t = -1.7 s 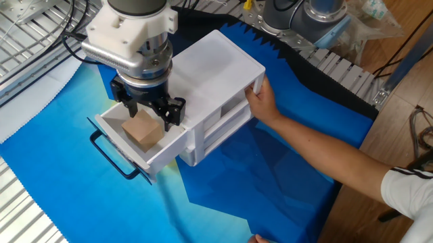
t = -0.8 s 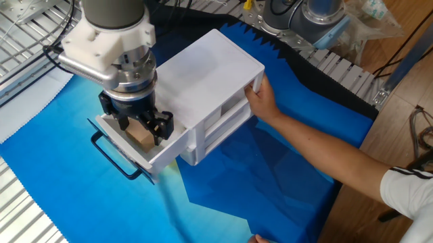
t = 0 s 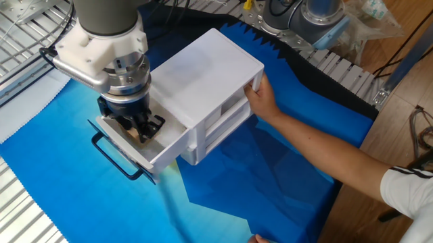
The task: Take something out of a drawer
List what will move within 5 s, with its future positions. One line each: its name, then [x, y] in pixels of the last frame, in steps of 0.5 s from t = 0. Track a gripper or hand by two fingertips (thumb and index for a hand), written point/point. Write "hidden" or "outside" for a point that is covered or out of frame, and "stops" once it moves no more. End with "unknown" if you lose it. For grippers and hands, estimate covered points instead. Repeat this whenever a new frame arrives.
wooden cube: [138, 130] [138, 127] [137, 126] [137, 126] [136, 127] [136, 130] [136, 132] [135, 132] [132, 133] [128, 133] [127, 134]
white plastic drawer unit: [189, 103] [189, 103] [189, 103] [189, 103] [189, 103] [189, 103] [189, 103] [187, 103] [184, 106] [180, 107] [179, 106]
human hand on the right: [247, 87]/[262, 73] [247, 87]/[262, 73] [247, 87]/[262, 73] [247, 87]/[262, 73] [247, 87]/[262, 73] [247, 87]/[262, 73] [247, 87]/[262, 73] [246, 88]/[261, 74] [243, 90]/[258, 76] [239, 90]/[254, 77] [237, 88]/[251, 75]
gripper: [148, 140]/[131, 131] [156, 141]/[129, 127] [158, 135]/[128, 120] [151, 137]/[123, 121] [147, 139]/[119, 122] [148, 145]/[121, 128] [148, 146]/[121, 129] [148, 144]/[120, 125] [144, 140]/[116, 120] [141, 139]/[112, 118] [139, 148]/[112, 128]

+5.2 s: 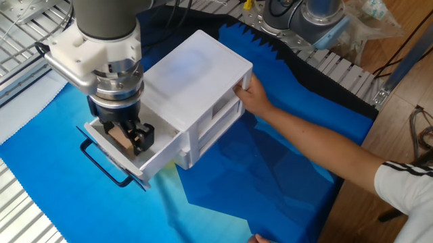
wooden cube: [126, 135] [125, 136] [128, 132] [131, 125] [135, 118] [133, 125] [135, 121] [142, 95] [144, 102] [146, 102] [150, 80]
gripper: [139, 150]/[114, 132] [127, 144]/[123, 141] [129, 138]/[128, 138] [138, 126]/[137, 125] [135, 118]/[135, 118] [132, 127]/[132, 127] [134, 124]/[134, 124] [140, 97]/[139, 97] [143, 104]/[142, 103] [148, 103]/[148, 102] [151, 74]/[151, 73]

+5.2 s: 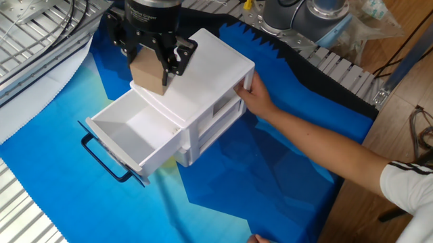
wooden cube: [152, 72] [153, 76] [151, 74] [150, 71] [146, 70] [120, 64] [79, 53] [63, 54] [42, 45] [40, 65] [40, 79]
human hand on the right: [237, 87]/[254, 72] [239, 89]/[254, 73] [262, 111]/[265, 102] [275, 125]/[272, 122] [275, 126]/[271, 124] [274, 127]/[271, 124] [274, 127]/[270, 125] [266, 128]/[262, 124] [227, 133]/[225, 120] [250, 154]/[247, 152] [254, 154]/[251, 153]
gripper: [151, 72]/[150, 72] [151, 75]/[150, 75] [153, 74]/[153, 74] [152, 75]/[151, 75] [148, 73]/[148, 72] [109, 63]/[109, 62] [71, 61]/[71, 61] [60, 62]/[59, 62] [36, 49]/[36, 49] [33, 76]/[32, 76] [33, 87]/[33, 87]

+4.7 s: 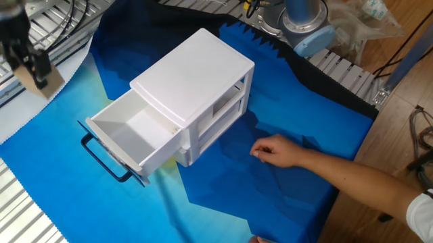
wooden cube: [39, 77] [40, 80] [57, 72] [75, 64] [94, 59] [118, 59] [145, 65] [160, 69] [169, 68] [171, 68] [169, 74]
gripper: [33, 85]/[33, 85] [35, 81]/[34, 81] [53, 57]/[53, 56] [74, 59]/[73, 59] [85, 65]/[85, 65] [117, 60]/[117, 59] [145, 66]/[145, 65] [156, 69]/[156, 69] [165, 68]/[165, 67] [167, 68]/[167, 68] [165, 75]/[164, 74]

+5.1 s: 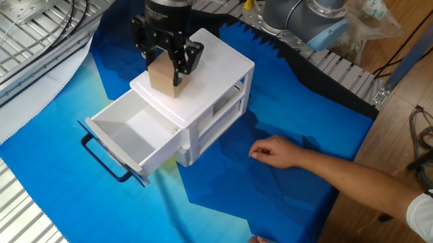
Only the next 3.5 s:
human hand on the right: [252, 155]/[250, 154] [252, 155]/[250, 154] [252, 155]/[250, 154] [252, 155]/[250, 155] [252, 155]/[250, 155] [253, 155]/[250, 154] [262, 183]/[258, 175] [272, 193]/[268, 190]
gripper: [167, 77]/[163, 75] [182, 80]/[156, 69] [194, 75]/[155, 63] [195, 69]/[156, 59] [154, 41]/[154, 41] [122, 39]/[122, 39] [102, 34]/[102, 34] [101, 41]/[101, 40]

